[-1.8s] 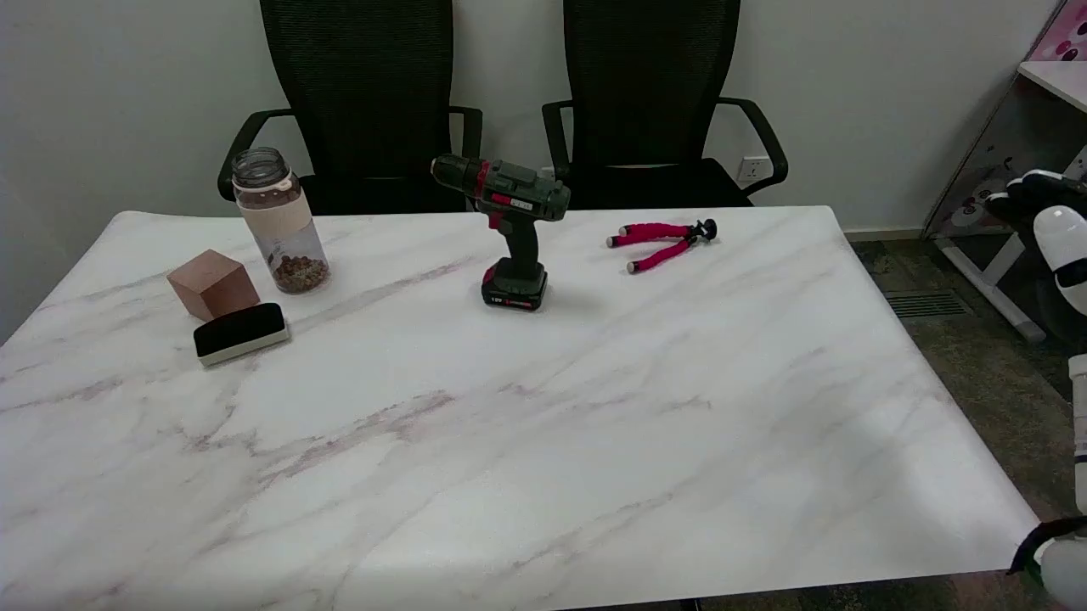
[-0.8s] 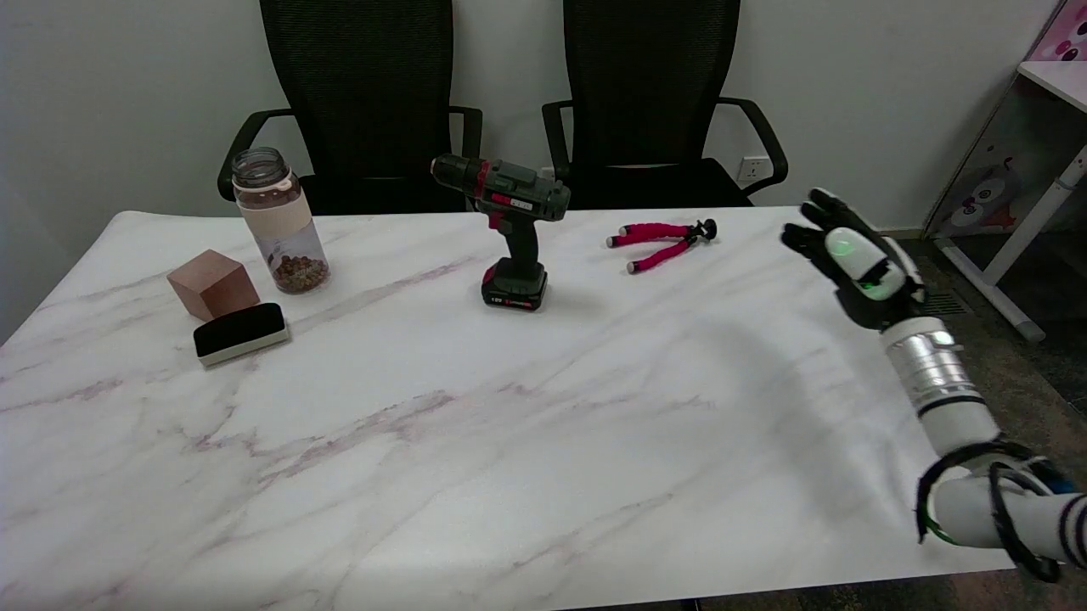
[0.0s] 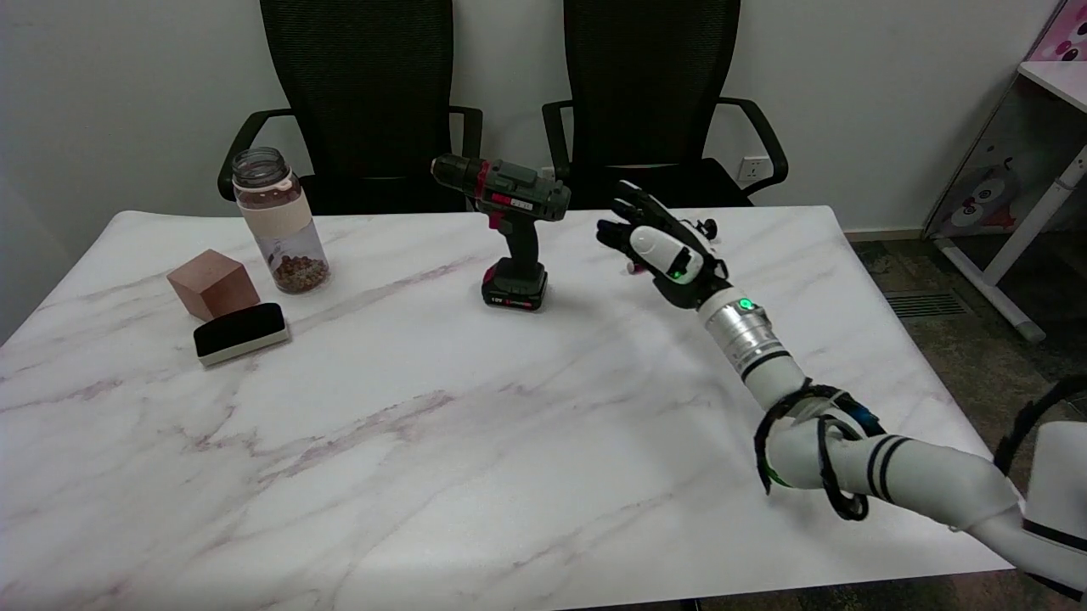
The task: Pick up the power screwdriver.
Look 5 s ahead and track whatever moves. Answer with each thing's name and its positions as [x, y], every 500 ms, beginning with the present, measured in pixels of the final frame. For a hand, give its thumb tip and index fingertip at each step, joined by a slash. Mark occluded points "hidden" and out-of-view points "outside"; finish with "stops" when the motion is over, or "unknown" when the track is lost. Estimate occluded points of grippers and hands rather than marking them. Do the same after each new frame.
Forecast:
black and white robot hand: [598, 229]/[622, 182] [581, 224]/[596, 177] [568, 233]/[577, 176] [552, 239]/[557, 175] [531, 243]/[535, 181] [516, 245]/[520, 188] [511, 244]/[515, 191] [510, 241]/[515, 193] [506, 237]/[512, 193] [501, 232]/[509, 192] [496, 227]/[504, 193]

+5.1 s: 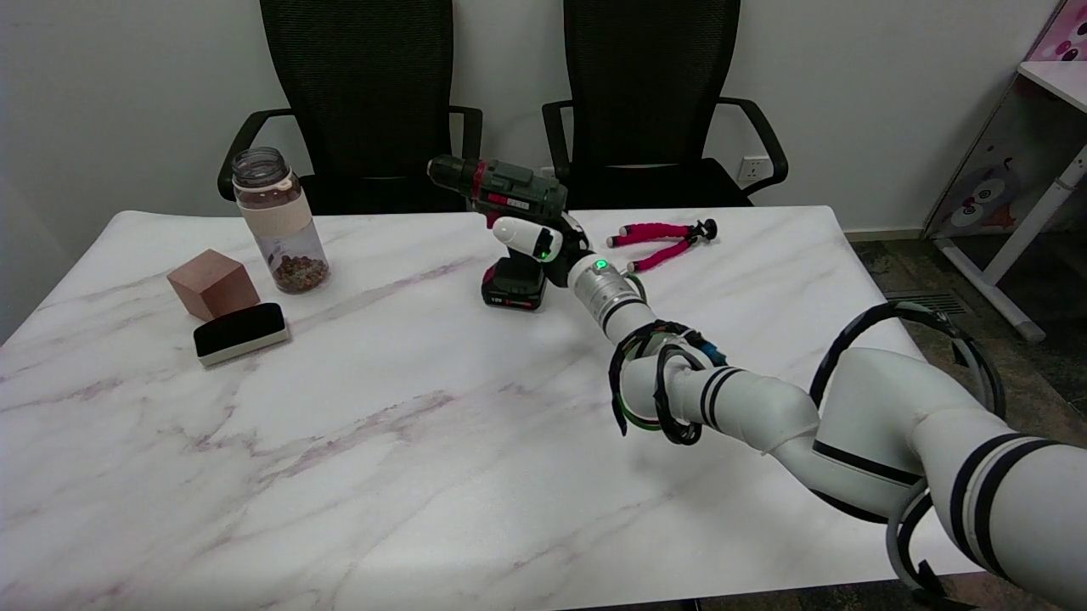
black and red power screwdriver: [508, 224] [509, 225] [511, 226] [514, 228] [518, 229] [524, 225] [530, 222] [526, 223] [521, 224] [517, 222] [514, 214]
black and white robot hand: [494, 227]/[501, 194] [486, 233]/[493, 200] [485, 239]/[487, 205] [495, 247]/[485, 208] [504, 252]/[486, 211] [507, 247]/[493, 211] [511, 243]/[501, 212] [502, 228]/[495, 207] [492, 214]/[489, 201] [483, 201]/[483, 195] [476, 194]/[478, 185]

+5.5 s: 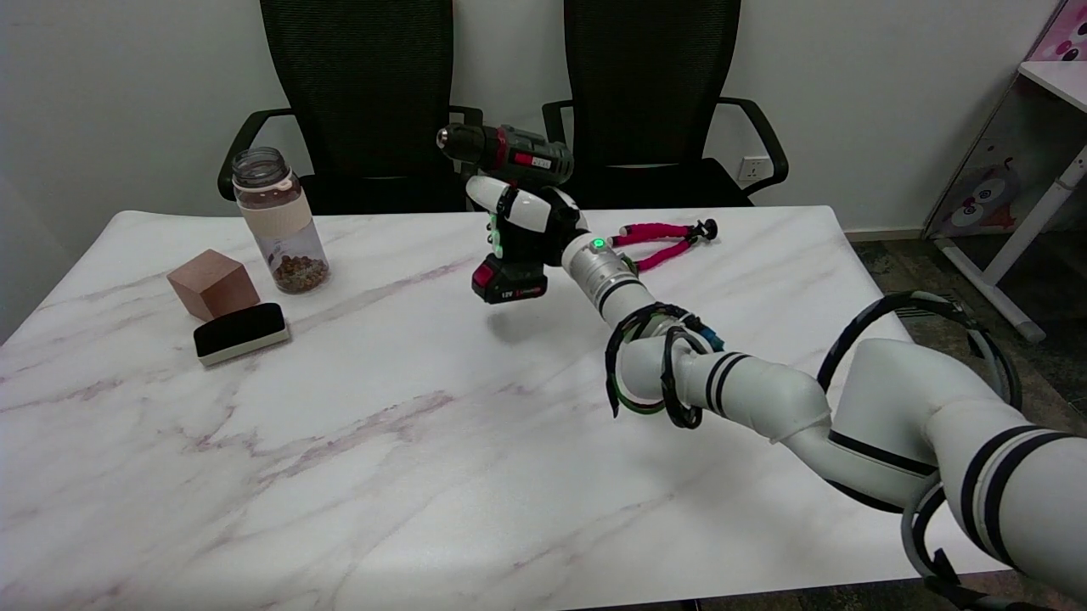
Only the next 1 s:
black and red power screwdriver: [511, 205] [519, 170] [527, 134]
black and white robot hand: [469, 187]/[472, 175] [474, 154]/[483, 141] [480, 122]/[494, 107]

